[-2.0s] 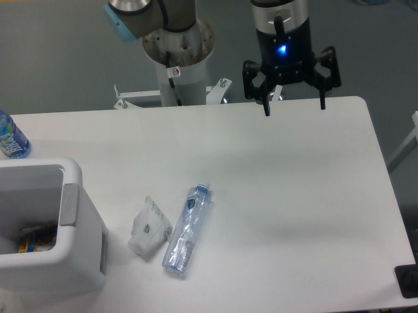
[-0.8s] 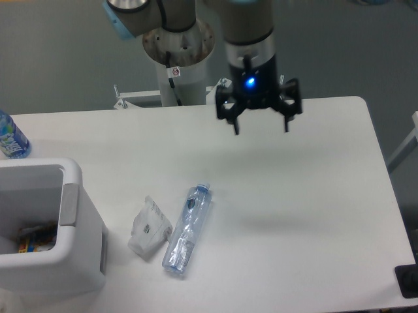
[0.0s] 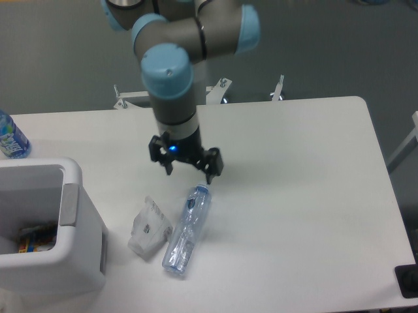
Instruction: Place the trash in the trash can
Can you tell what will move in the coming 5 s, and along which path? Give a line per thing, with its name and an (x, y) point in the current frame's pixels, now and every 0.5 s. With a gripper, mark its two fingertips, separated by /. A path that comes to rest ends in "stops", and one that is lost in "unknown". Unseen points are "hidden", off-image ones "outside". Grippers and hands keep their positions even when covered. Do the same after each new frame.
crumpled white wrapper: (150, 230) (150, 230) (150, 230) (150, 230) (150, 230) (150, 230) (150, 231) (151, 236) (146, 240) (142, 249) (134, 241)
gripper: (207, 181)/(170, 172) (187, 198)/(150, 190) (172, 205)/(137, 196) (167, 213)/(133, 205) (164, 219)/(130, 211) (165, 224)/(130, 217) (167, 226)/(137, 220) (156, 226)/(154, 226) (155, 225)/(155, 225) (161, 245)/(161, 245) (155, 220)/(155, 220)

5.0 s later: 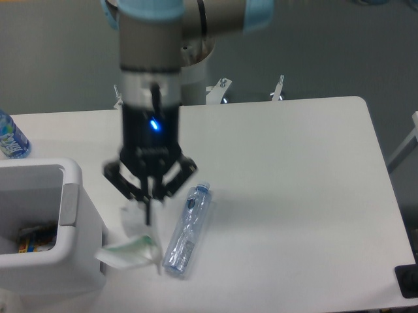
crumpled white wrapper: (134, 241) (23, 209) (3, 214) (37, 235) stops
gripper: (155, 220)/(155, 220) (29, 189)/(29, 189) (7, 192)/outside (27, 189)/outside (161, 198)/(105, 203) (266, 201)/(218, 211) (294, 199)/(248, 206) (298, 207)/(254, 213) (269, 221)/(228, 220) (230, 242)/(192, 237) (209, 253)/(172, 247)

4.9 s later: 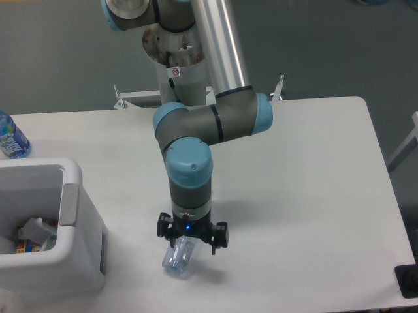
clear plastic bottle: (187, 230) (187, 230) (187, 230) (187, 230) (187, 230) (187, 230) (188, 230) (195, 230) (214, 237) (225, 237) (175, 224)
gripper: (213, 251)/(176, 245) (194, 257)/(158, 250) (191, 260)/(155, 252) (191, 260)/(157, 253) (195, 260)/(161, 253) (193, 260)/(168, 256) (195, 259)/(172, 256) (200, 264)/(178, 262) (223, 263)/(199, 262) (267, 267)/(235, 276) (223, 249)/(185, 260)

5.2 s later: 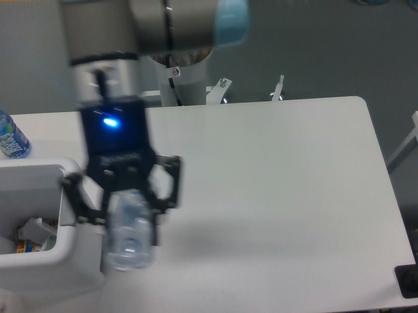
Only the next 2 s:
crumpled white wrapper: (38, 234) (38, 234) (33, 234) (26, 233) (22, 233)
clear plastic bottle: (134, 215) (52, 213) (27, 222) (23, 235) (23, 240)
gripper: (168, 242)/(127, 250) (71, 234)/(26, 237) (4, 252)/outside (22, 253)/outside (194, 225)/(141, 247)

